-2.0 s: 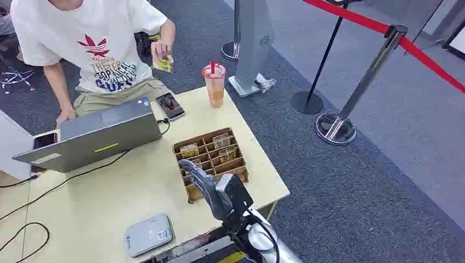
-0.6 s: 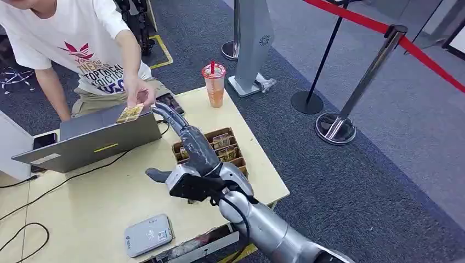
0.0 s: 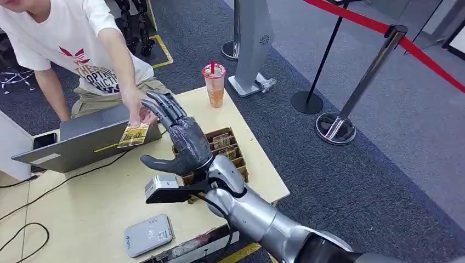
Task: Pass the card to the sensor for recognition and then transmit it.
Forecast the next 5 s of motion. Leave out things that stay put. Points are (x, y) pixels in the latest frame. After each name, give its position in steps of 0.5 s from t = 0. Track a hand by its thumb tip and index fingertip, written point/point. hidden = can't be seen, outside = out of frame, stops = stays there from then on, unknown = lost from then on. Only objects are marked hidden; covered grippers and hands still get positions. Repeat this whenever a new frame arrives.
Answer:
yellow printed card: (134, 134) (141, 139) (150, 135) (152, 146) (147, 167) (137, 200) (137, 232) (142, 232) (143, 234) (143, 237) (142, 241)
robot hand: (142, 158)/(142, 102) (146, 153)/(145, 102) (153, 137)/(150, 134) (153, 142)/(149, 137) (145, 157)/(141, 150) (132, 189)/(128, 183) (129, 222)/(125, 219) (134, 221)/(131, 217) (136, 223)/(133, 218) (136, 226)/(133, 221) (135, 230)/(134, 224)
human hand on the right: (134, 126)/(143, 122) (139, 131)/(148, 129) (147, 129)/(155, 125) (115, 61)/(113, 65) (137, 80)/(145, 85) (150, 94)/(156, 97) stops

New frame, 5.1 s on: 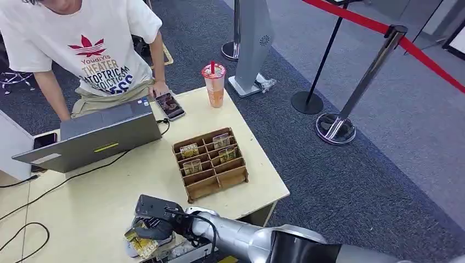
yellow printed card: (142, 241) (143, 230) (144, 219) (149, 216) (153, 214) (157, 216) (160, 219) (160, 218) (155, 178) (150, 137) (145, 97)
robot hand: (135, 230)/(134, 224) (137, 219)/(136, 213) (139, 208)/(139, 201) (145, 206)/(144, 200) (149, 205)/(148, 199) (153, 206)/(152, 200) (156, 209)/(155, 203) (155, 209)/(155, 203) (152, 167)/(151, 161) (148, 126)/(147, 119) (144, 84)/(143, 78)
human hand on the right: (150, 94)/(156, 97) (160, 89)/(168, 98) (170, 85)/(180, 100) (162, 88)/(171, 93) (159, 95)/(167, 97) (160, 95)/(168, 97) (161, 95)/(169, 97) (161, 95)/(169, 97) (151, 92)/(154, 97) (141, 88)/(139, 98) (131, 84)/(124, 98)

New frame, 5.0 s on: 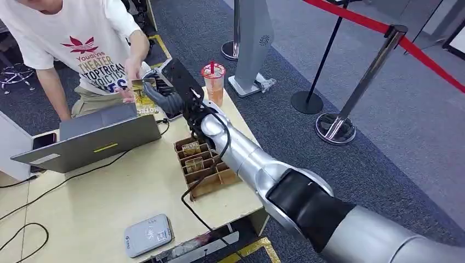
yellow printed card: (145, 97) (143, 89) (141, 82) (139, 75) (157, 86) (175, 97) (193, 108) stops
robot hand: (144, 84)/(143, 78) (142, 92)/(145, 73) (140, 100)/(146, 69) (138, 108)/(147, 64) (162, 122)/(168, 84) (185, 136)/(188, 105) (209, 150)/(208, 125) (212, 148)/(210, 130) (213, 146)/(211, 131) (212, 145)/(210, 128) (212, 143)/(210, 126)
human hand on the right: (131, 84)/(124, 98) (131, 80)/(127, 91) (132, 77)/(129, 84) (133, 73)/(132, 77) (142, 80)/(143, 84) (151, 87)/(155, 90) (160, 94)/(167, 97) (160, 94)/(167, 97) (161, 92)/(169, 95) (162, 88)/(172, 92) (163, 84)/(174, 89)

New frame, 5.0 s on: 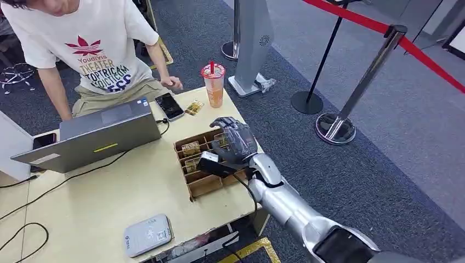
robot hand: (212, 143)/(210, 126) (218, 140)/(215, 126) (220, 141)/(217, 121) (219, 140)/(215, 123) (214, 140)/(209, 123) (213, 139)/(208, 123) (218, 139)/(213, 123) (225, 142)/(221, 128) stops
human hand on the right: (163, 84)/(174, 89) (161, 94)/(168, 97) (161, 94)/(168, 97) (161, 94)/(168, 97) (161, 94)/(168, 97) (161, 94)/(168, 97) (161, 94)/(168, 97) (161, 94)/(168, 97) (157, 83)/(166, 98) (161, 85)/(174, 92) (159, 93)/(168, 95)

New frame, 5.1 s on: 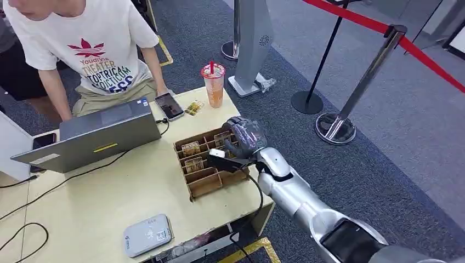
robot hand: (225, 141)/(222, 126) (223, 141)/(220, 126) (222, 142)/(219, 131) (220, 139)/(219, 134) (218, 140)/(215, 126) (217, 140)/(213, 121) (218, 137)/(215, 131) (219, 138)/(216, 131) (220, 139)/(218, 129) stops
human hand on the right: (158, 95)/(166, 97) (157, 95)/(166, 97) (157, 95)/(166, 97) (157, 95)/(166, 97) (157, 95)/(166, 97) (157, 95)/(166, 97) (156, 98)/(168, 98) (154, 105)/(175, 102) (156, 100)/(175, 99) (159, 92)/(174, 95) (170, 86)/(185, 85)

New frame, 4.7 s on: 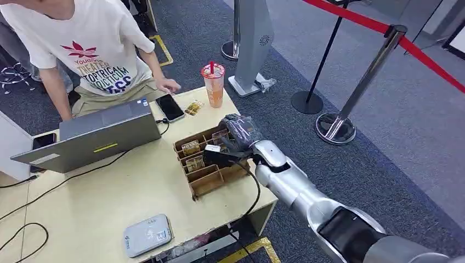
wooden card rack: (212, 159) (212, 159) (212, 159) (212, 159) (212, 159) (211, 159) (208, 159) (204, 155) (200, 155) stops
drink cup with red straw: (214, 86) (214, 86) (214, 86) (169, 75) (112, 61) (85, 55) (82, 56) (81, 57) (84, 60) (102, 61) (200, 70)
gold hotel card: (221, 137) (221, 137) (221, 137) (221, 136) (220, 136) (220, 136) (220, 136) (221, 136) hidden hidden (206, 122)
robot hand: (222, 138)/(219, 126) (222, 137)/(219, 126) (222, 135)/(219, 126) (222, 136)/(219, 126) (221, 136)/(218, 126) (220, 137)/(216, 127) (220, 136)/(217, 128) (222, 134)/(220, 128) (219, 129)/(217, 124) (214, 126)/(211, 121) (208, 118)/(205, 113)
human hand on the right: (160, 89)/(173, 93) (177, 84)/(194, 80) (194, 80)/(215, 67) (157, 67)/(166, 54) (107, 52)/(100, 42) (78, 44)/(65, 35) (74, 44)/(60, 36) (73, 46)/(60, 39) (76, 52)/(64, 46) (100, 51)/(95, 40) (182, 62)/(201, 57)

